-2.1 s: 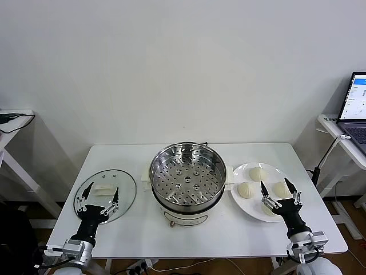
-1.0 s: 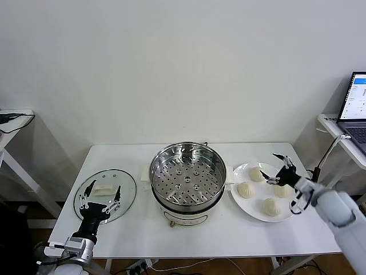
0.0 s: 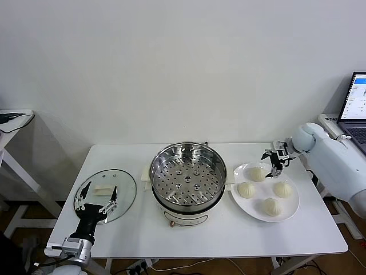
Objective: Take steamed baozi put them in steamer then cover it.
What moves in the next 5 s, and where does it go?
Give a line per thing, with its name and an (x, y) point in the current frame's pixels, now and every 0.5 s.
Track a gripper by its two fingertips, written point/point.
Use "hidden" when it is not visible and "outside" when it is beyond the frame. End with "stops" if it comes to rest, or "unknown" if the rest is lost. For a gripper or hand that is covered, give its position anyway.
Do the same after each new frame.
white baozi: (257, 174) (257, 174) (257, 174) (256, 174) (261, 158) (241, 136) (206, 144) (191, 156) (188, 160) stops
robot's left gripper: (94, 191)/(120, 195) (94, 192)/(120, 196) (95, 193)/(121, 197) (95, 193)/(121, 197) (95, 193)/(121, 197) (94, 194)/(120, 199) (87, 195)/(113, 199) (85, 194)/(111, 199) (84, 195)/(111, 199) (84, 196)/(110, 200) (88, 196)/(114, 200)
robot's right gripper: (266, 168)/(269, 185) (263, 172)/(267, 189) (261, 174)/(265, 189) (262, 171)/(266, 185) (256, 146)/(266, 160) (221, 139)/(238, 148) (192, 154)/(210, 157) (185, 163)/(202, 165) (183, 165)/(199, 168) (183, 161)/(203, 166) (222, 146)/(241, 160)

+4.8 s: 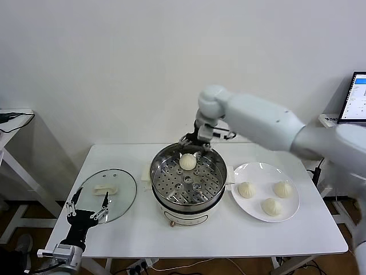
white baozi: (246, 190) (246, 190) (246, 190) (246, 190) (246, 190) (246, 190) (246, 190) (250, 182) (250, 168) (231, 162) (201, 167)
robot's left gripper: (86, 196)/(112, 201) (91, 196)/(117, 200) (91, 196)/(117, 201) (91, 197)/(117, 201) (90, 197)/(116, 202) (90, 198)/(116, 202) (91, 197)/(117, 201) (91, 195)/(117, 199) (91, 193)/(118, 197) (88, 191)/(115, 196) (81, 191)/(109, 195)
robot's right gripper: (200, 147)/(220, 157) (248, 156)/(263, 175) (258, 174)/(265, 193) (252, 184)/(257, 202) (249, 186)/(253, 203) (248, 187)/(252, 204) (248, 188)/(252, 203) (254, 178)/(258, 194) (251, 160)/(255, 177) (218, 157)/(223, 176) (186, 165)/(190, 183)

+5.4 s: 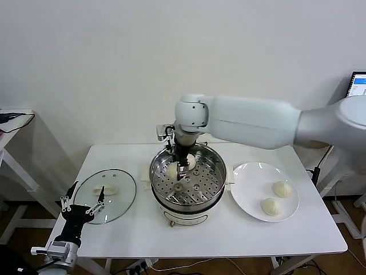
white baozi: (176, 171) (173, 174) (171, 176) (169, 179) stops
white baozi: (271, 207) (271, 207) (271, 207) (271, 207) (271, 207) (271, 207) (271, 207) (271, 207) (271, 198) (259, 165) (232, 151)
robot's left gripper: (80, 191)/(107, 195) (80, 192)/(107, 196) (80, 193)/(108, 197) (84, 192)/(111, 197) (86, 192)/(113, 197) (87, 193)/(114, 197) (87, 194)/(114, 198) (87, 194)/(113, 198) (87, 194)/(113, 198) (87, 193)/(113, 198) (84, 193)/(111, 197)
robot's right gripper: (175, 170)/(178, 187) (171, 175)/(174, 192) (176, 169)/(179, 188) (220, 160)/(225, 180) (262, 181)/(268, 201) (275, 195)/(280, 215) (275, 201)/(280, 221) (273, 205)/(277, 219) (274, 195)/(278, 209) (257, 150)/(264, 165) (217, 145)/(232, 156)

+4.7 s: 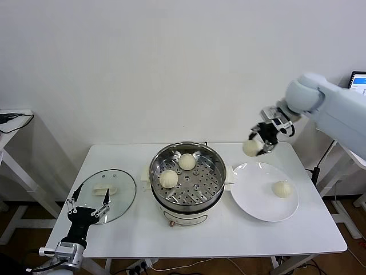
white baozi: (252, 147) (219, 153) (198, 167) (191, 183) (188, 193) (186, 196) stops
robot's right gripper: (242, 141)/(252, 156) (204, 153)/(221, 161) (189, 175)/(207, 177) (183, 191)/(202, 191) (180, 199)/(199, 199) (178, 200)/(201, 199) (192, 176)/(215, 181) (248, 163)/(265, 180) (279, 172)/(289, 191) (285, 180)/(291, 198) (283, 186)/(289, 204)

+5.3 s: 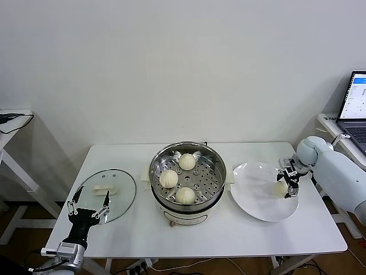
white baozi: (282, 189) (282, 189) (285, 181) (273, 164) (239, 157) (211, 163) (204, 169) (206, 174) (206, 176) stops
robot's left gripper: (86, 195)/(113, 199) (87, 195)/(113, 199) (88, 194)/(114, 198) (89, 192)/(115, 197) (87, 191)/(113, 196) (83, 192)/(109, 196) (82, 192)/(108, 196) (82, 192)/(108, 196) (81, 192)/(108, 196) (83, 192)/(109, 196) (84, 188)/(111, 192)
robot's right gripper: (283, 187)/(289, 204) (284, 188)/(289, 203) (287, 179)/(292, 194) (271, 157)/(276, 174) (232, 153)/(238, 171) (204, 161)/(210, 178) (207, 168)/(213, 184) (207, 173)/(213, 189) (205, 171)/(211, 190) (215, 156)/(222, 176) (226, 131)/(223, 152)

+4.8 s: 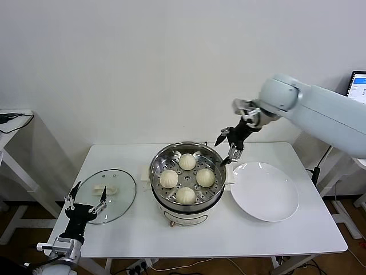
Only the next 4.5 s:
robot's left gripper: (84, 190)/(110, 195) (85, 185)/(111, 190) (83, 182)/(110, 186) (87, 187)/(111, 196) (102, 199)/(113, 211) (105, 191)/(111, 203) (105, 185)/(110, 197) (106, 181)/(111, 193) (108, 183)/(111, 191) (109, 187)/(109, 188)
robot's right gripper: (221, 145)/(223, 166) (243, 116)/(230, 134) (273, 141)/(251, 148) (285, 180)/(262, 178) (286, 190)/(263, 186) (283, 195)/(261, 191) (283, 196)/(261, 192) (281, 197)/(259, 193) (279, 198)/(257, 195) (278, 198)/(256, 195)

